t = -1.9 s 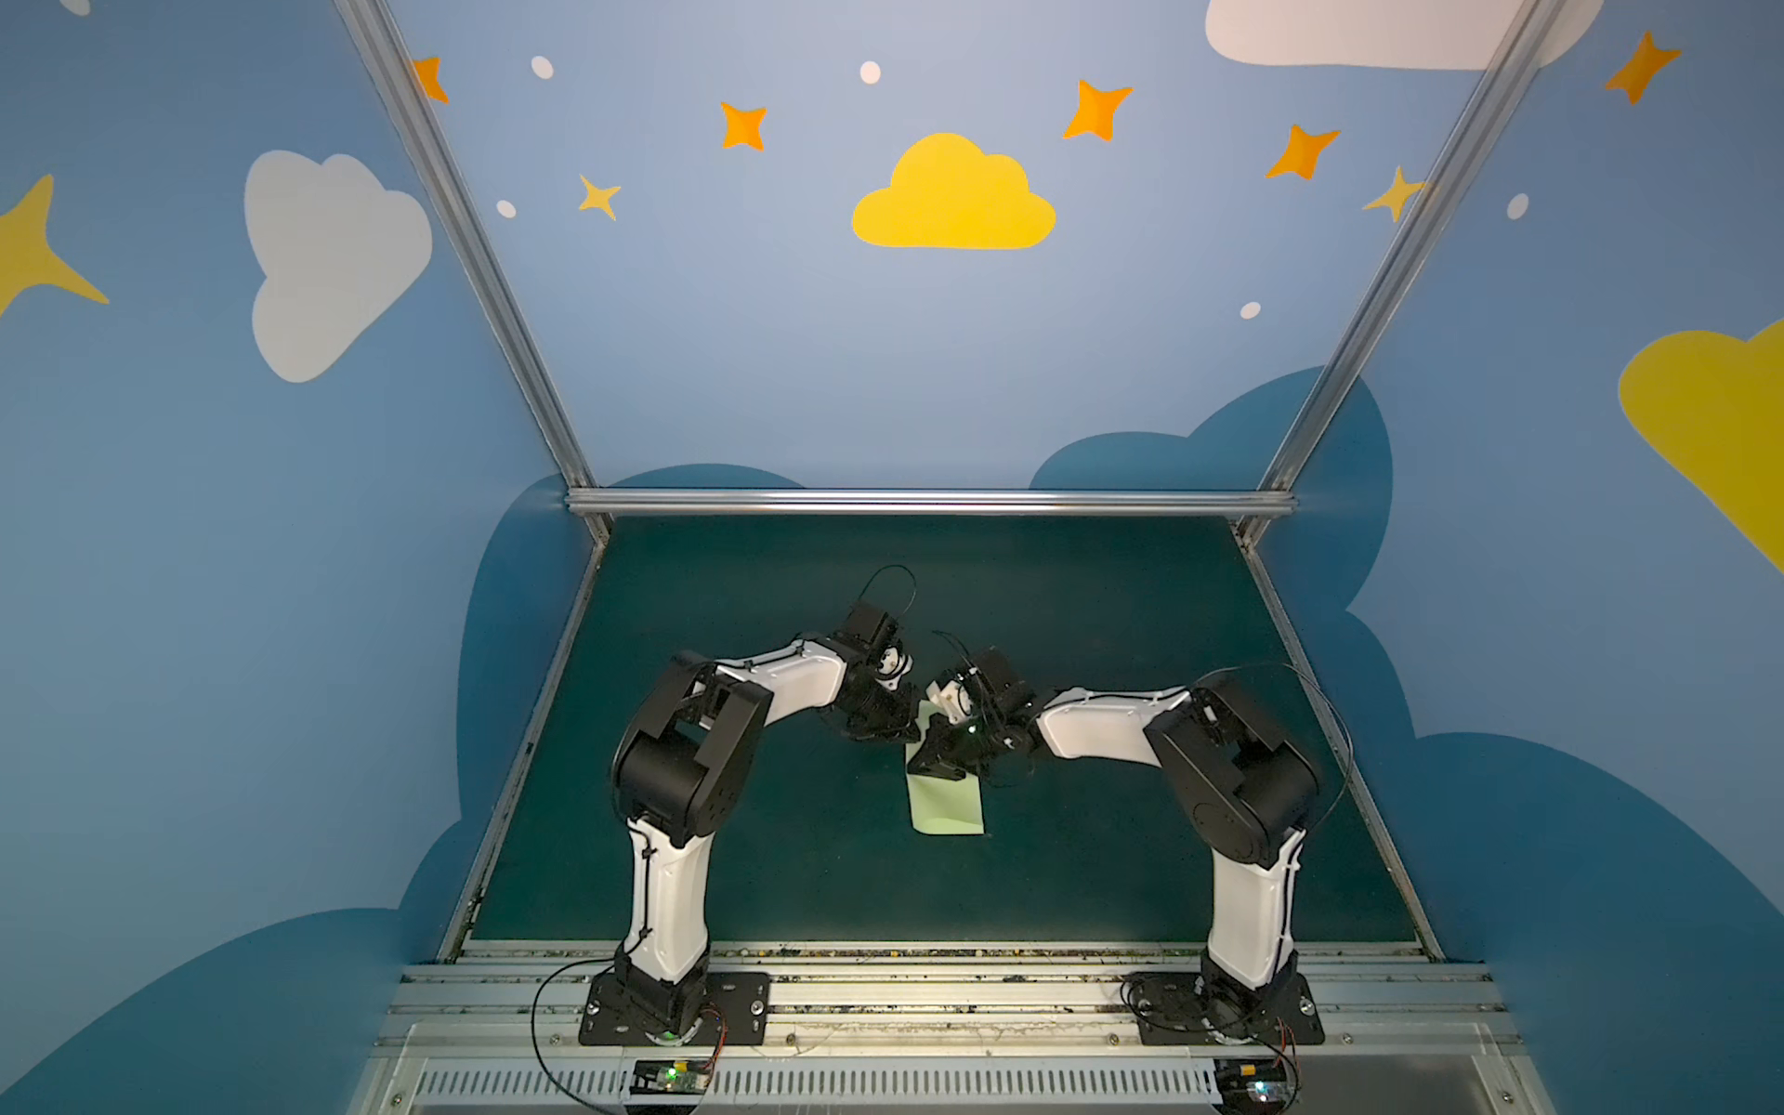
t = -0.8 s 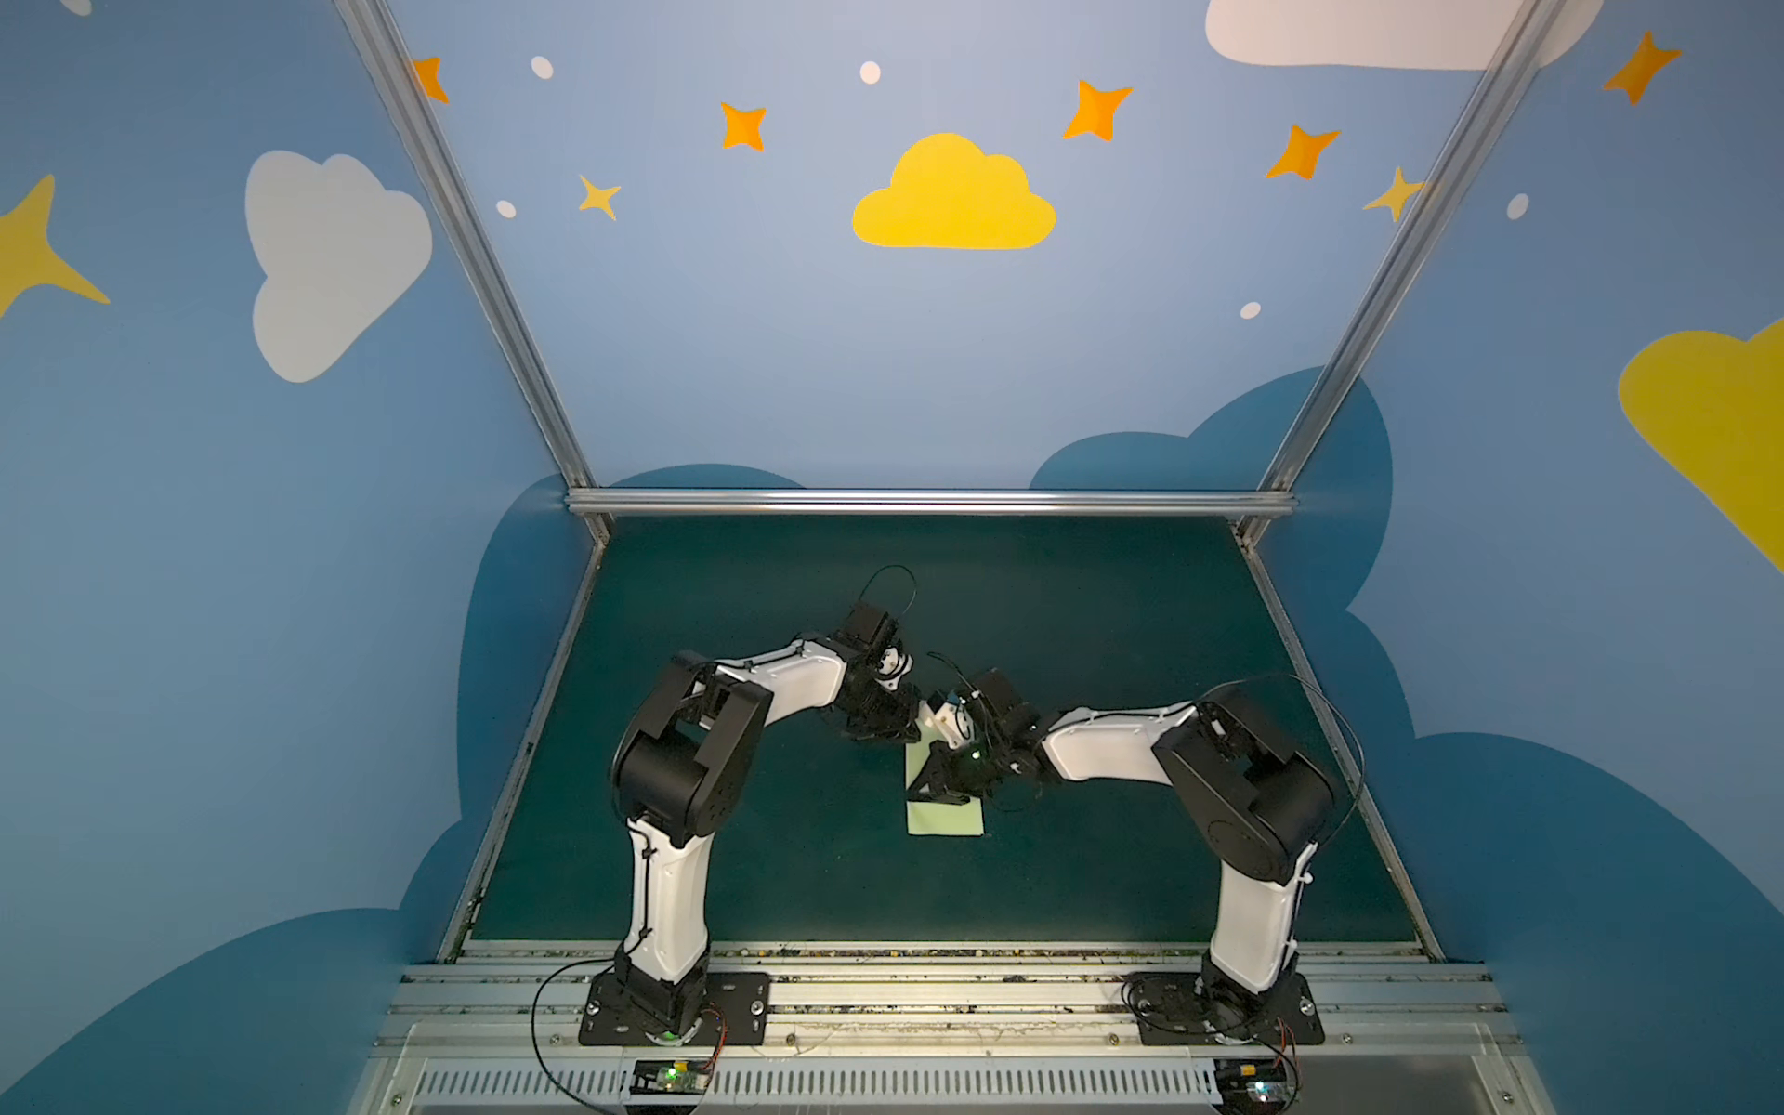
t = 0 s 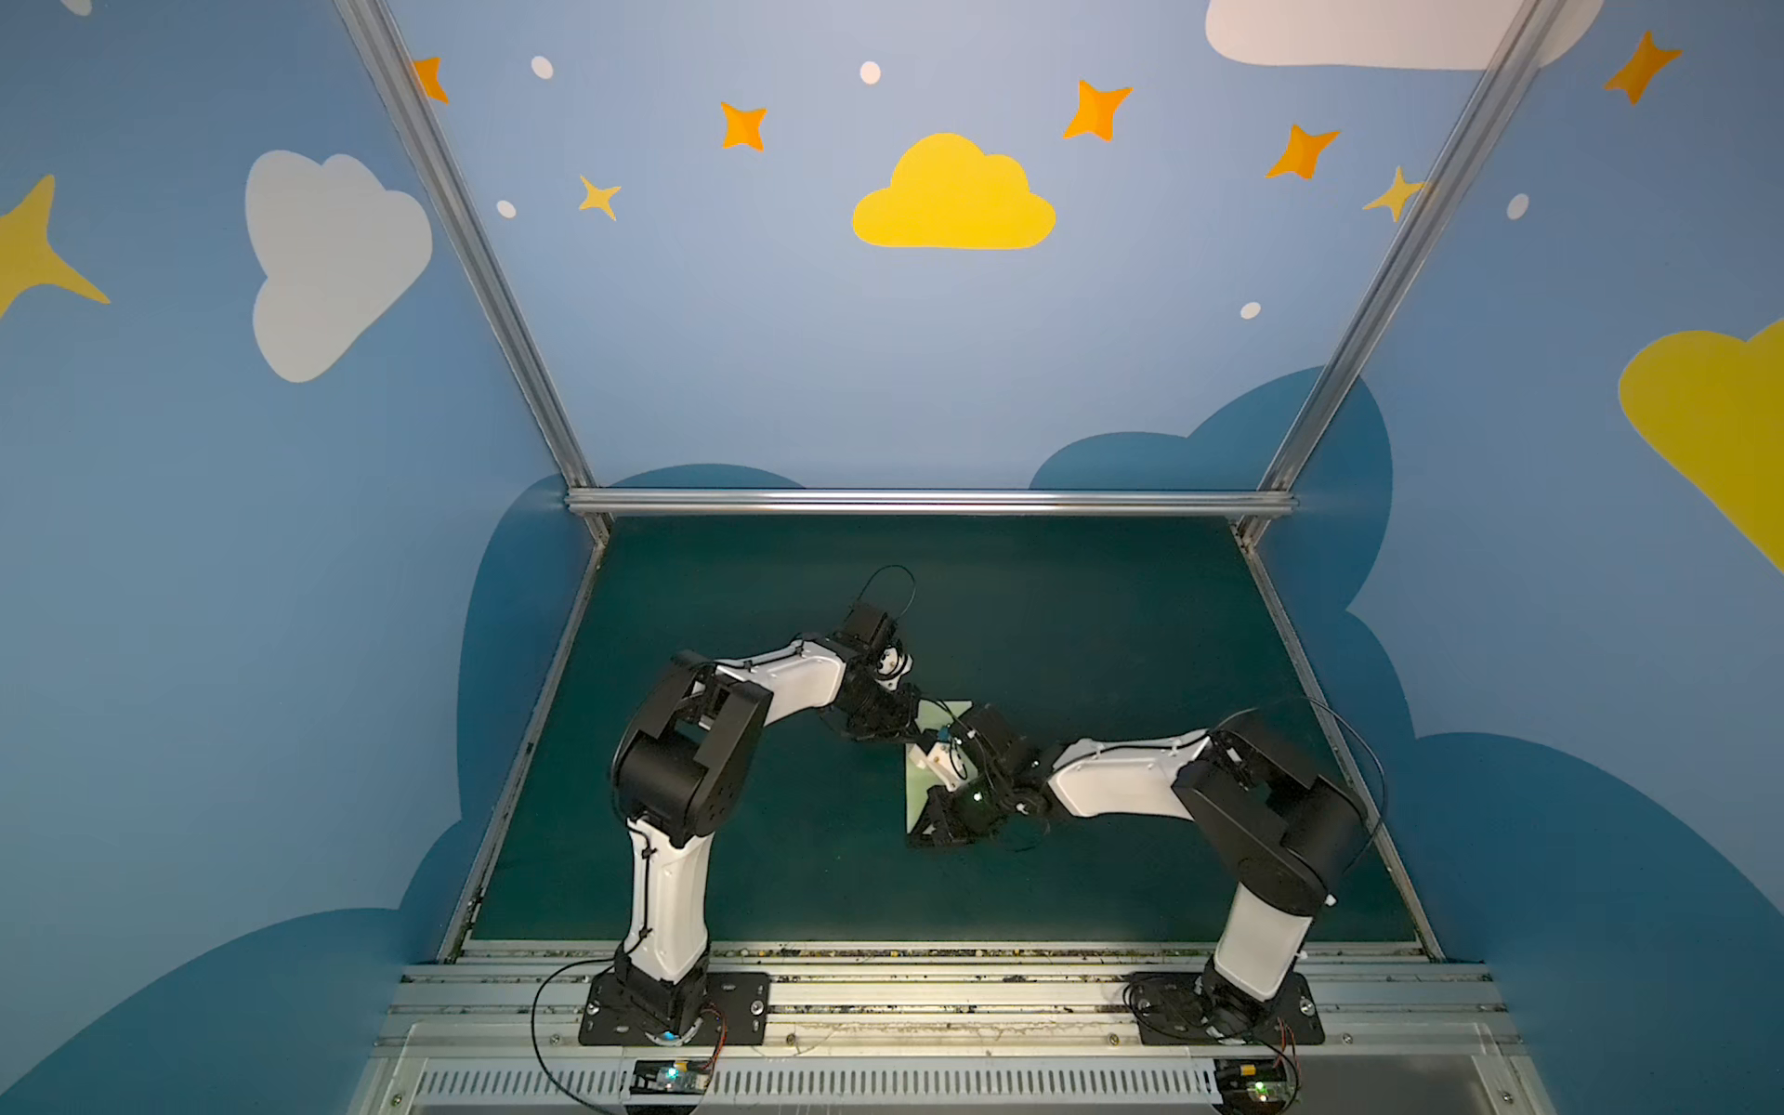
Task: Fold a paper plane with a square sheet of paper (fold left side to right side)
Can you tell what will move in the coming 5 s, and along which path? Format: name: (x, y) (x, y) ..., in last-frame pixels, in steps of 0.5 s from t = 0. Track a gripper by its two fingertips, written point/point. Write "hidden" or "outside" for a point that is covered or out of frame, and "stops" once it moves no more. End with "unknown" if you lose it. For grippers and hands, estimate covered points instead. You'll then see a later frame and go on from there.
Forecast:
left gripper: (920, 736)/(914, 741) (920, 736)/(914, 741) (919, 740)/(913, 746) (917, 755)/(911, 760) (917, 762)/(911, 768) (915, 741)/(909, 747) (909, 710)/(904, 715) (899, 684)/(894, 690) (916, 684)/(910, 691) (932, 701)/(926, 707) (936, 707)/(930, 713)
right gripper: (909, 836)/(914, 842) (934, 828)/(939, 833) (909, 807)/(914, 812) (909, 808)/(914, 814) (909, 808)/(914, 814) (909, 808)/(914, 814) (909, 808)/(914, 814) (915, 805)/(921, 811) (947, 803)/(955, 810) (965, 816)/(978, 825) (965, 826)/(979, 835)

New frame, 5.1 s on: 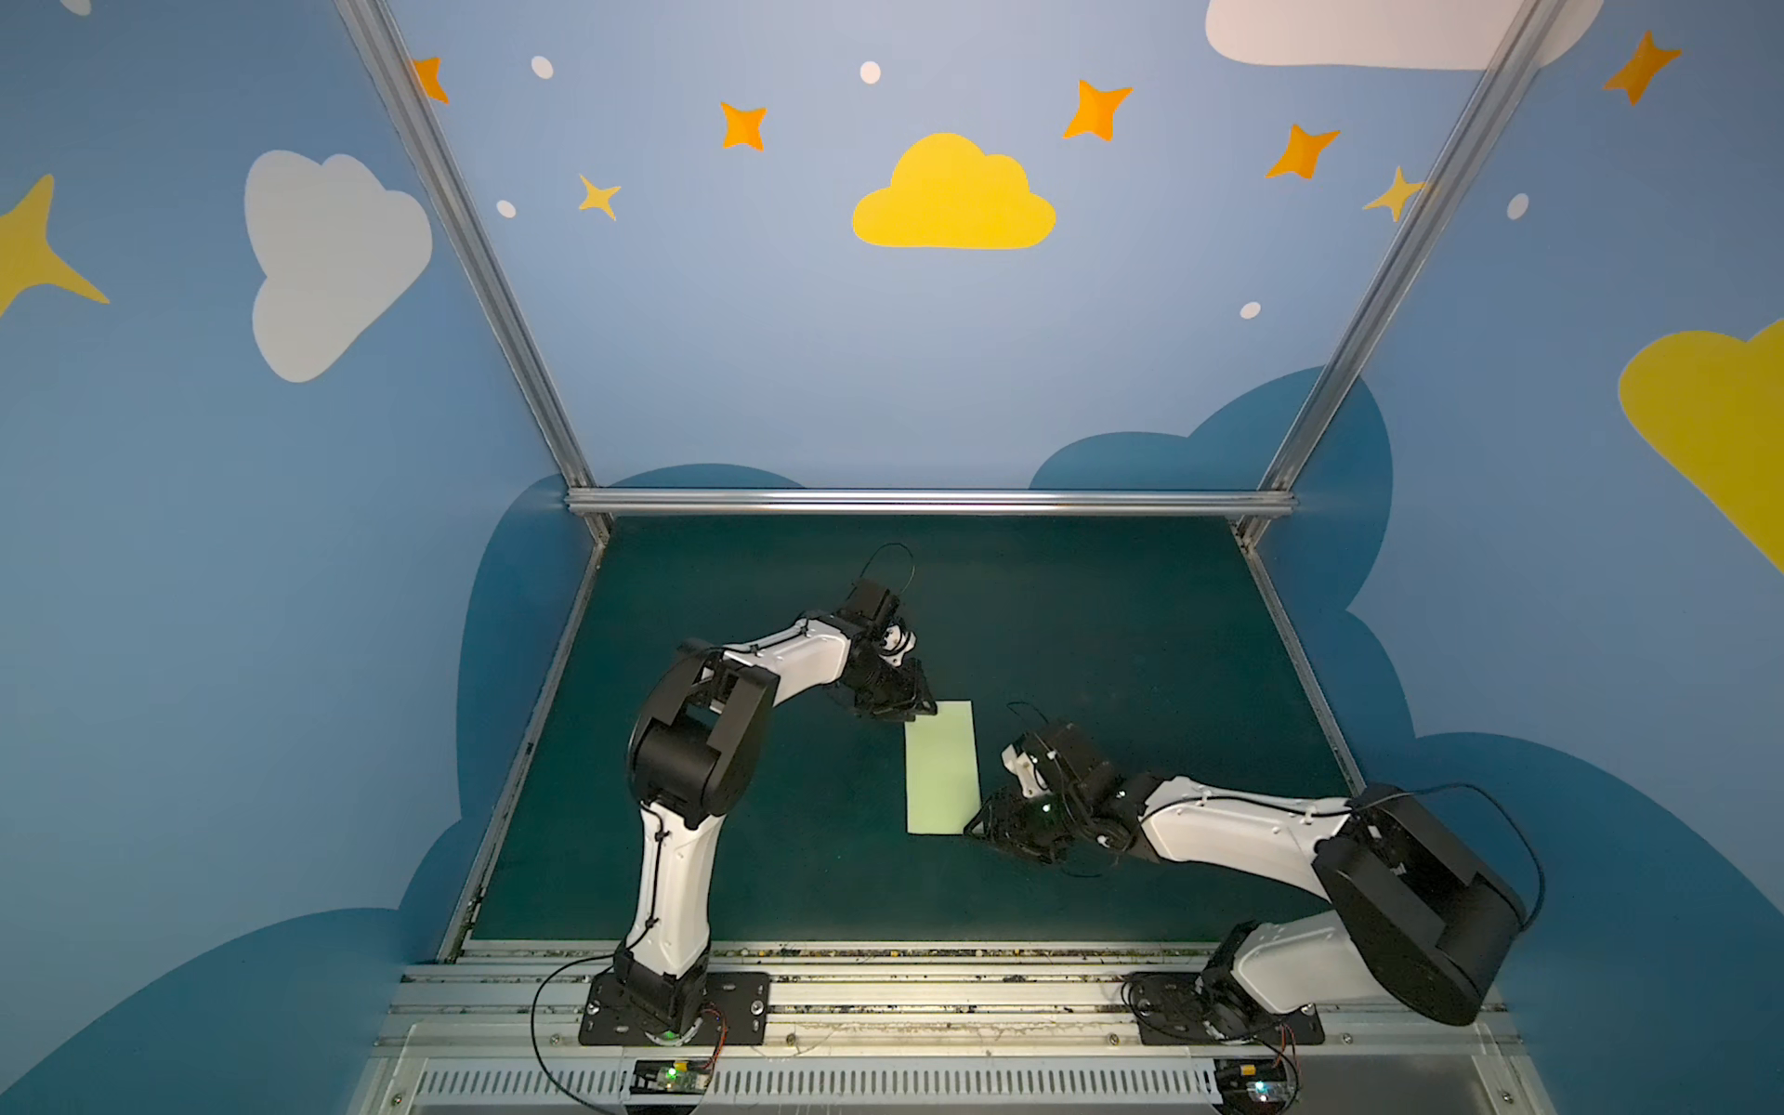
left gripper: (937, 708)/(931, 714) (935, 708)/(929, 714) (933, 708)/(928, 714) (932, 708)/(926, 714) (931, 708)/(926, 714) (931, 708)/(926, 714) (931, 708)/(926, 714) (931, 708)/(926, 714) (914, 700)/(909, 705) (909, 733)/(903, 740) (918, 798)/(912, 806)
right gripper: (964, 828)/(978, 836) (967, 826)/(977, 833) (967, 821)/(973, 826) (953, 800)/(959, 806) (934, 785)/(940, 791) (921, 775)/(926, 781) stops

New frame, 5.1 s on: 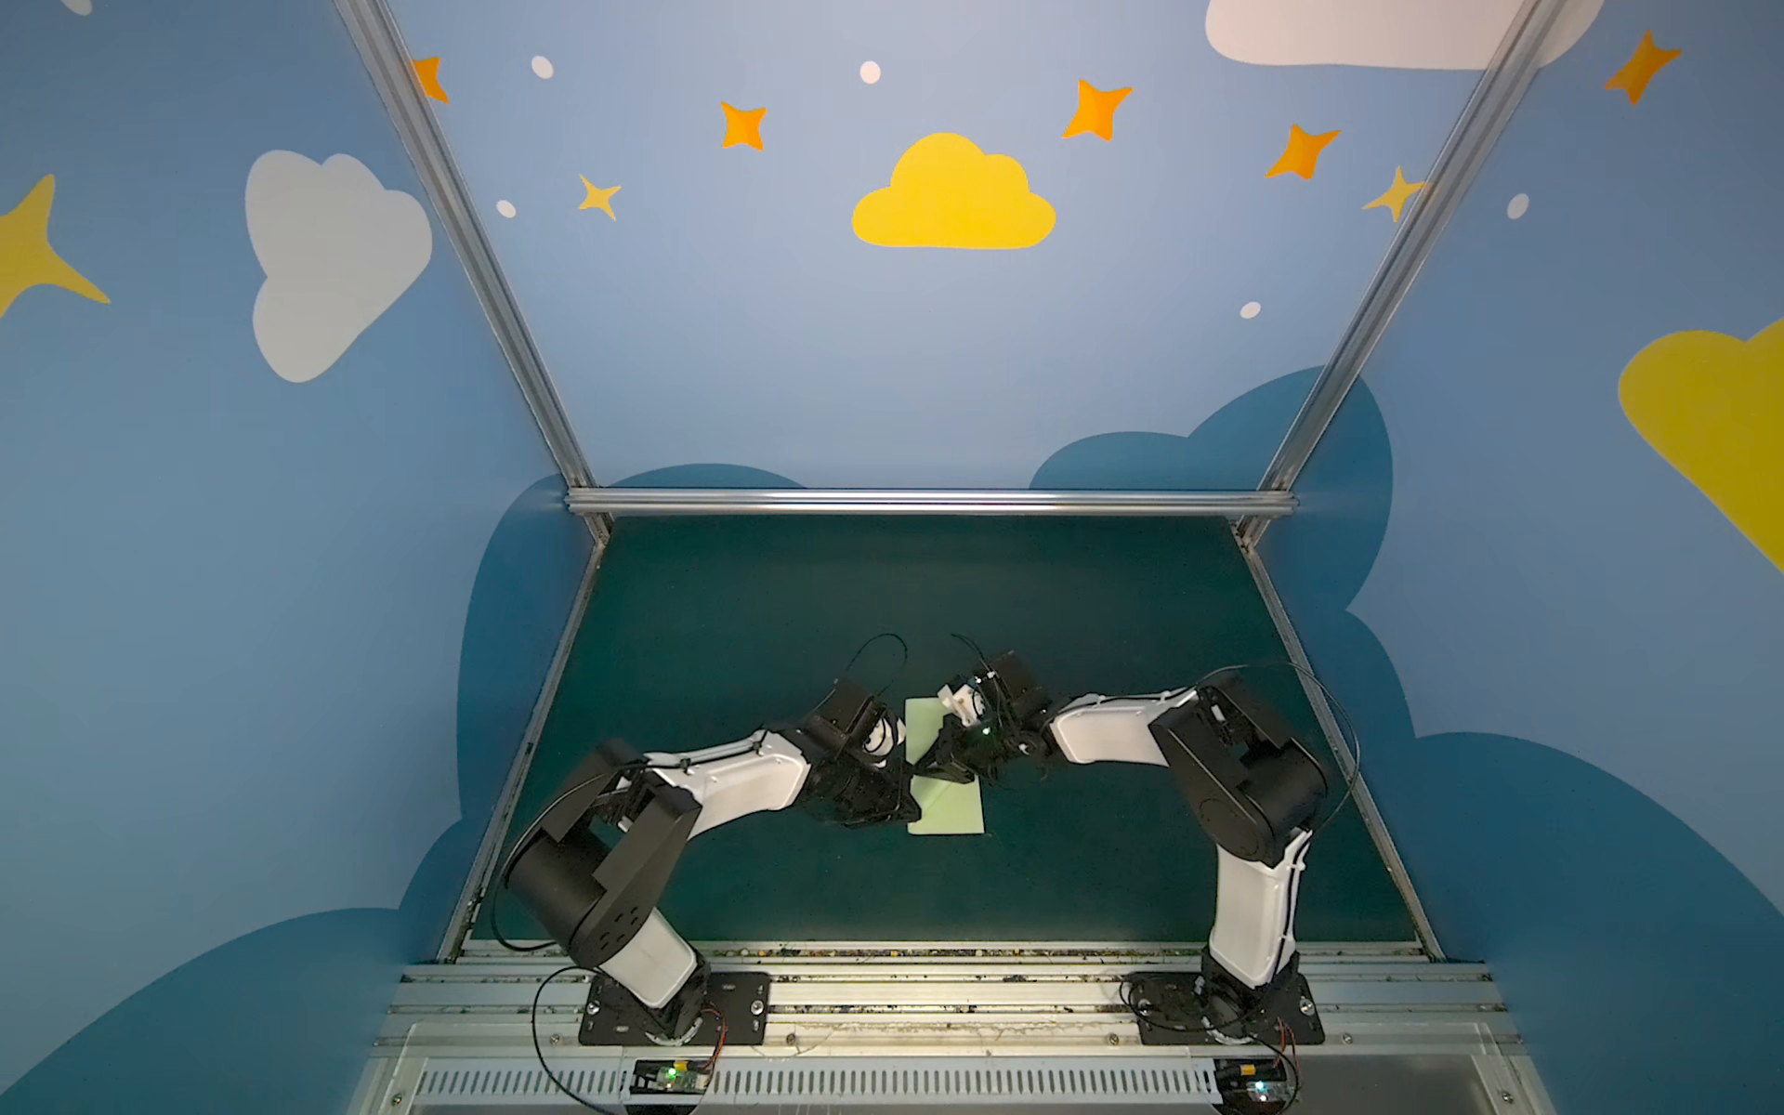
right gripper: (914, 769)/(920, 775) (914, 769)/(920, 775) (914, 765)/(920, 770) (934, 775)/(940, 780) (932, 802)/(937, 807) (934, 797)/(940, 802) (935, 794)/(941, 799) (936, 791)/(941, 797) (938, 787)/(943, 793) (945, 778)/(950, 785) (942, 772)/(948, 778)

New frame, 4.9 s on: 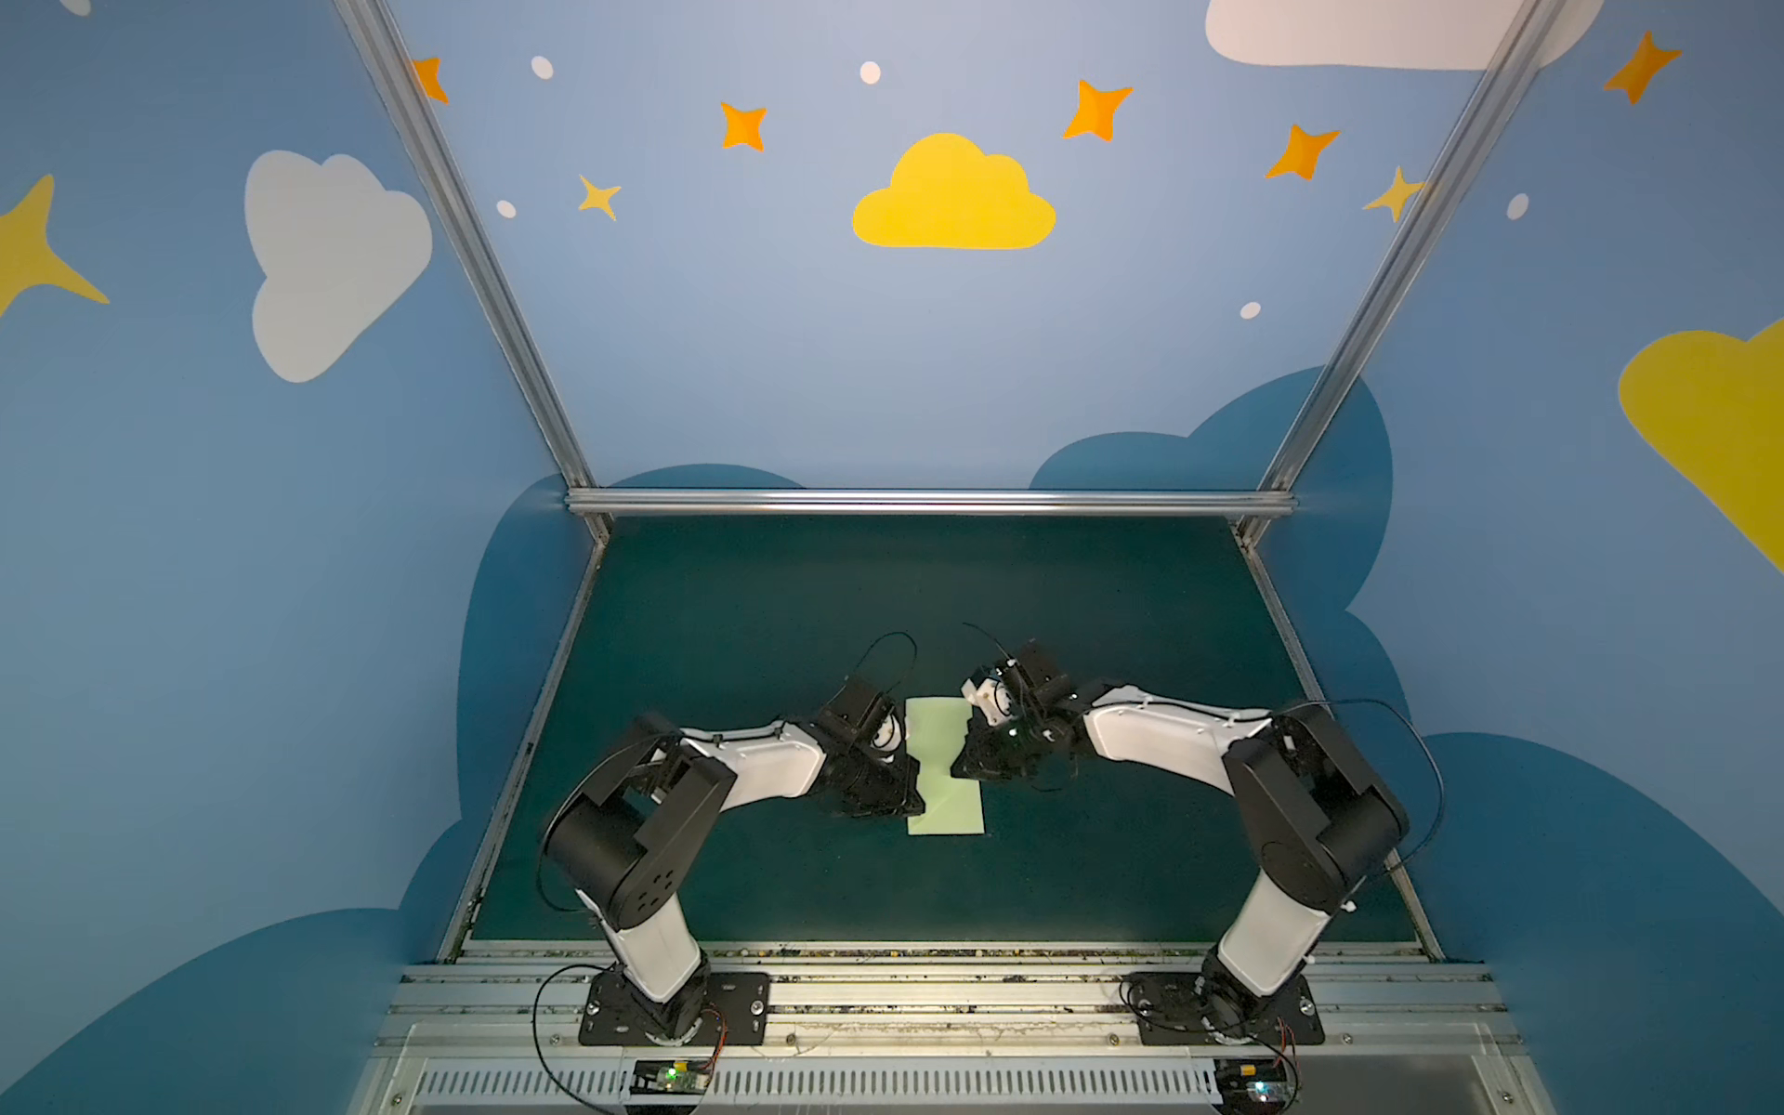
left gripper: (923, 806)/(917, 814) (934, 794)/(928, 800) (934, 805)/(928, 810) (930, 786)/(928, 799) (924, 752)/(928, 777) (918, 718)/(928, 756) (917, 724)/(932, 763) (924, 741)/(936, 767) (935, 754)/(941, 767) (949, 758)/(952, 767) (955, 751)/(958, 759)
right gripper: (951, 769)/(956, 778) (942, 778)/(948, 783) (942, 778)/(948, 783) (953, 774)/(959, 781) (969, 769)/(976, 777) (985, 764)/(993, 773) (999, 786)/(1009, 796) (999, 792)/(1015, 806) (991, 792)/(1010, 803) (987, 789)/(1007, 803) (998, 769)/(1021, 784)

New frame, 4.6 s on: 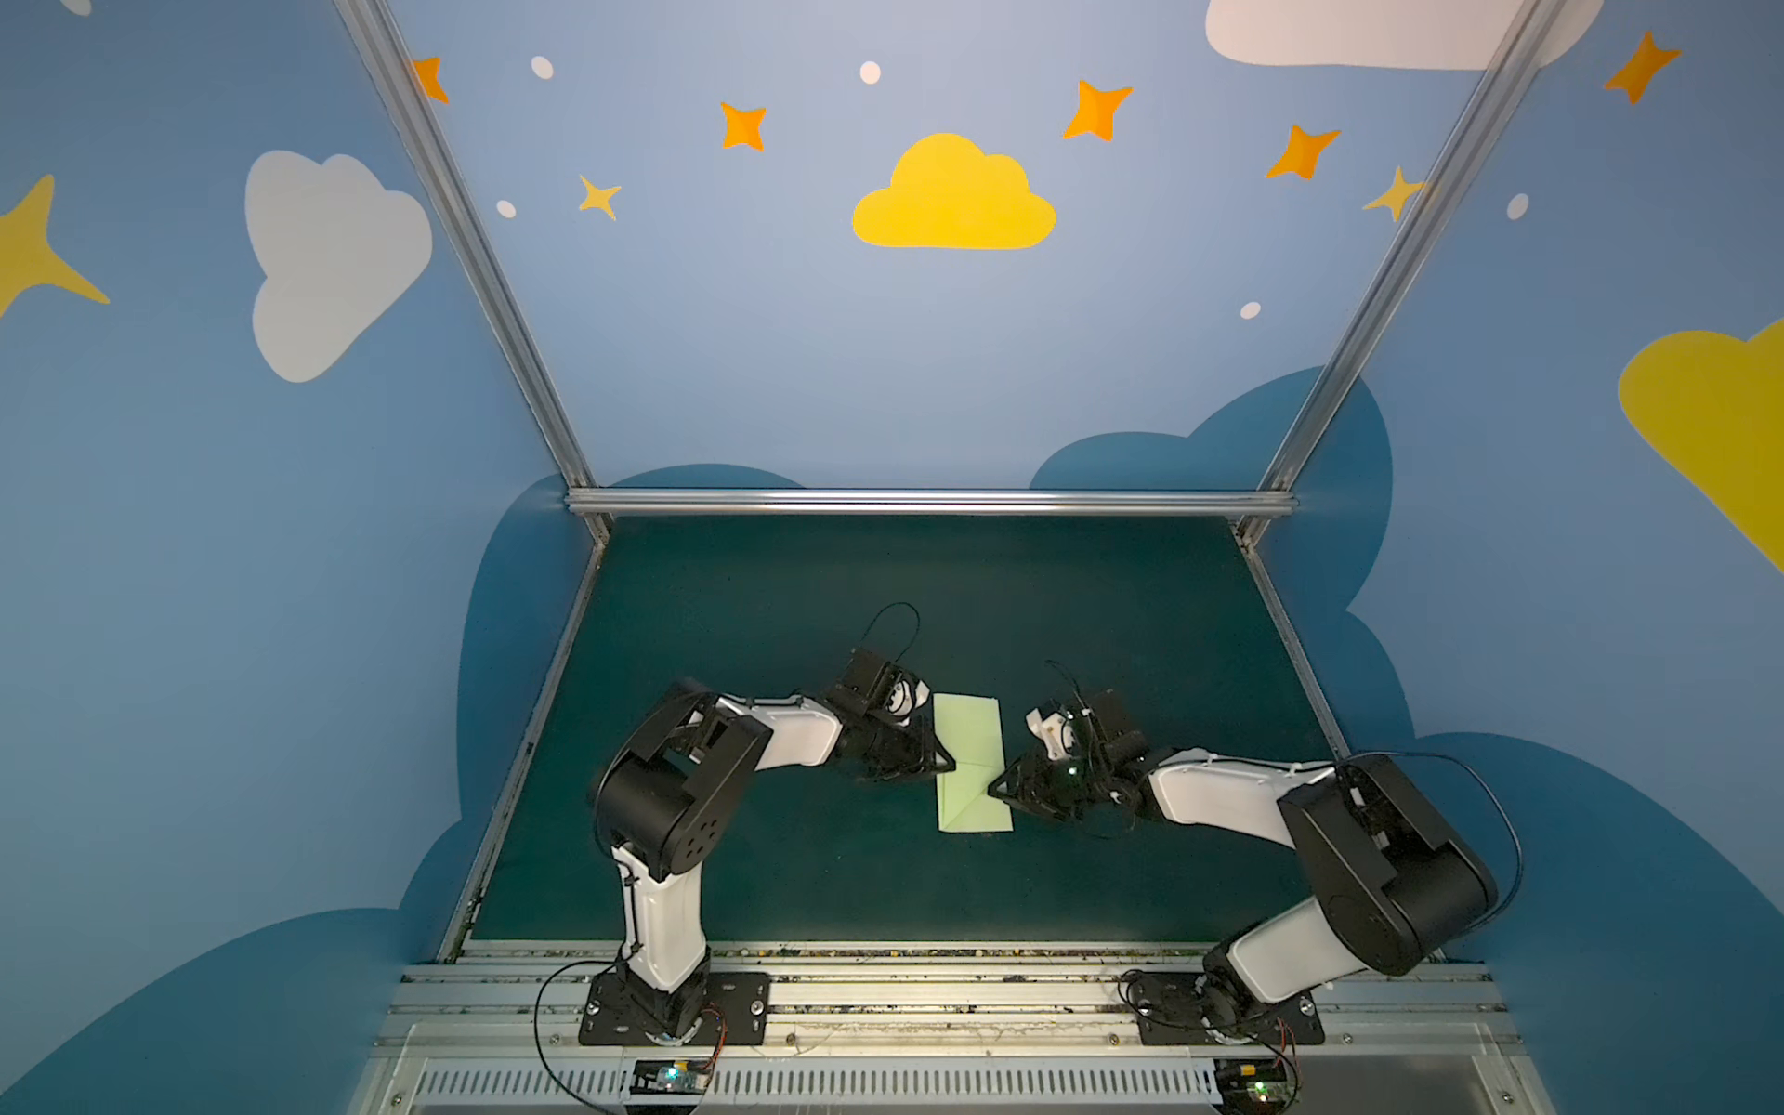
light green paper: (970, 764) (972, 754) (976, 742) (966, 728) (873, 716) (886, 736) (896, 746) (900, 750) (900, 750) (911, 750) (921, 752)
left gripper: (951, 758)/(953, 767) (956, 750)/(958, 758) (961, 739)/(964, 748) (951, 725)/(954, 734) (871, 715)/(876, 723) (903, 730)/(909, 739) (917, 689)/(919, 721) (888, 678)/(891, 715) (881, 702)/(892, 736) (911, 728)/(928, 767) (909, 716)/(928, 755)
right gripper: (987, 789)/(1006, 803) (1000, 765)/(1023, 781) (1011, 745)/(1037, 764) (1023, 735)/(1050, 759) (1051, 741)/(1077, 764) (1084, 744)/(1107, 767) (1072, 764)/(1095, 786) (1007, 767)/(1026, 781) (967, 764)/(984, 772) (984, 772)/(1001, 780) (991, 793)/(1010, 801)

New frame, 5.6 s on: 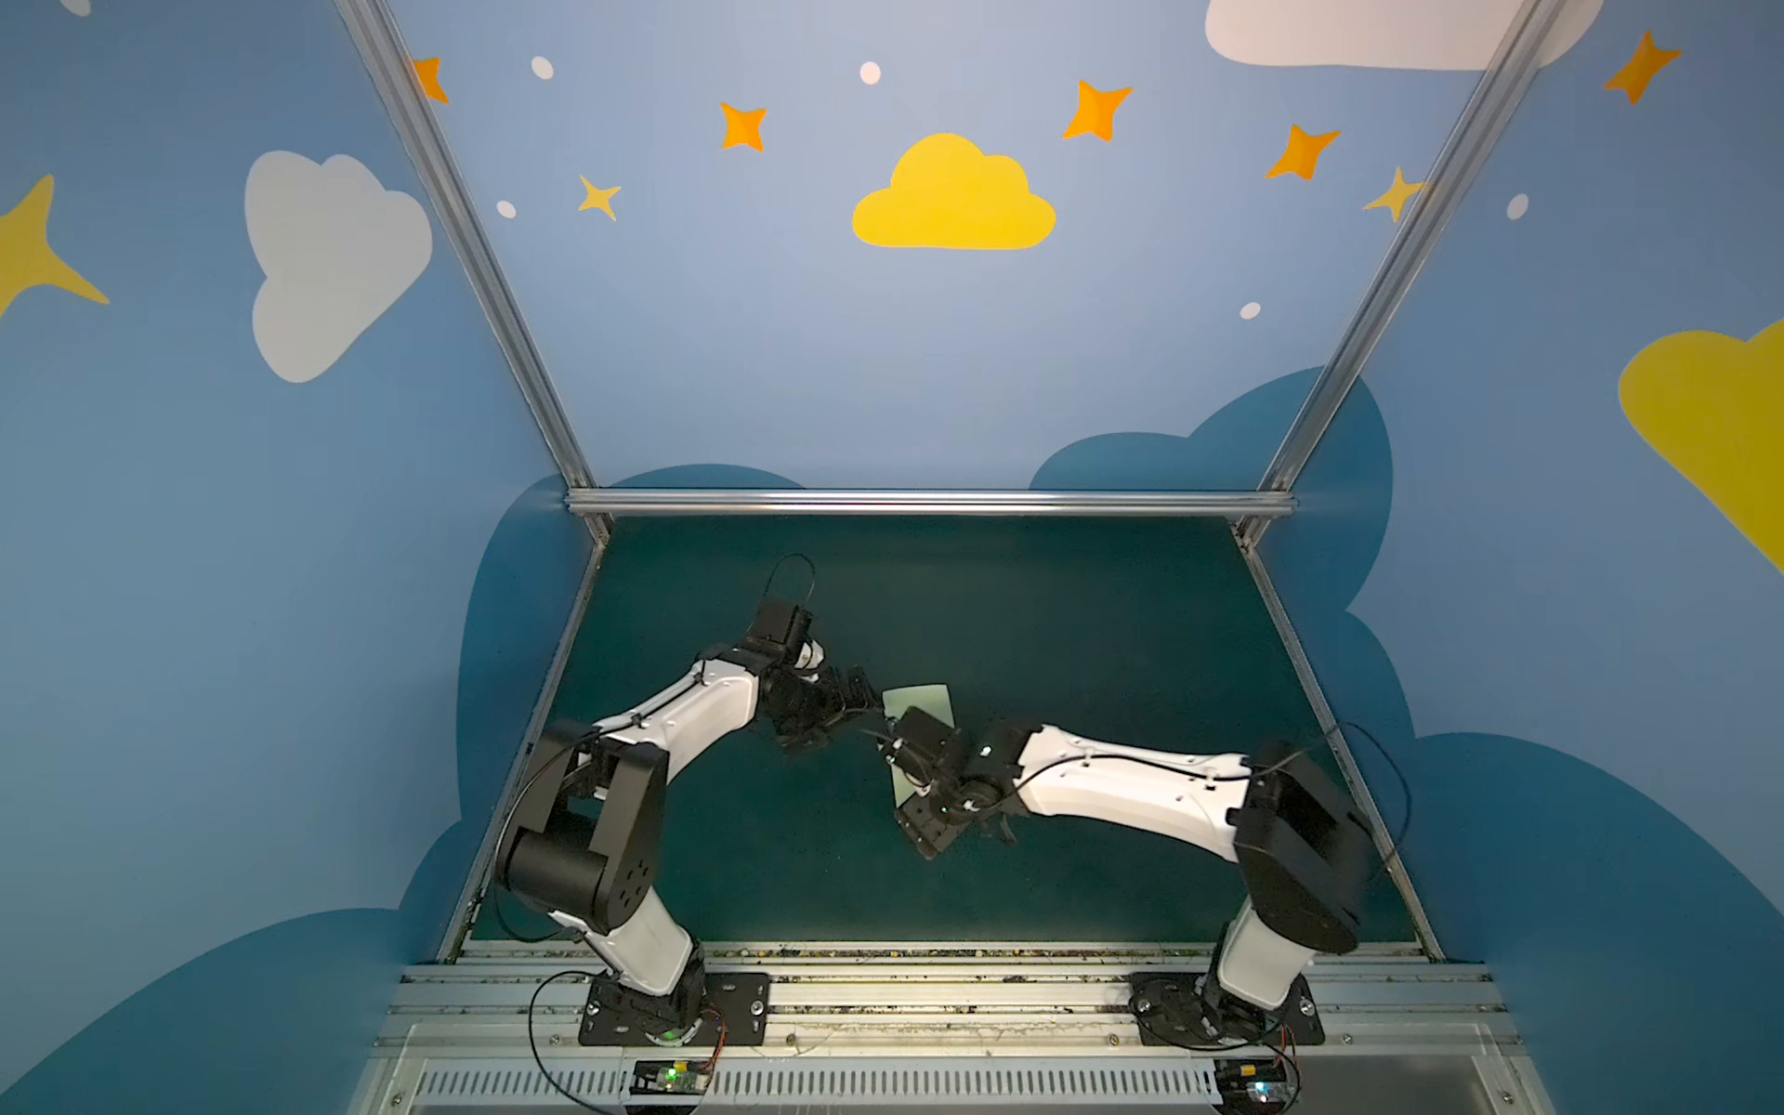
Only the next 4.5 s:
left gripper: (861, 675)/(881, 702) (806, 649)/(828, 675) (803, 647)/(825, 675) (811, 647)/(833, 675) (851, 656)/(873, 679) (898, 687)/(907, 700) (912, 713)/(911, 720) stops
right gripper: (909, 820)/(928, 847) (895, 822)/(911, 850) (896, 817)/(909, 837) (900, 818)/(908, 828) (897, 823)/(903, 831) (896, 824)/(901, 833) (898, 817)/(904, 825) (915, 798)/(921, 806) (932, 777)/(938, 786) (941, 767)/(947, 776)

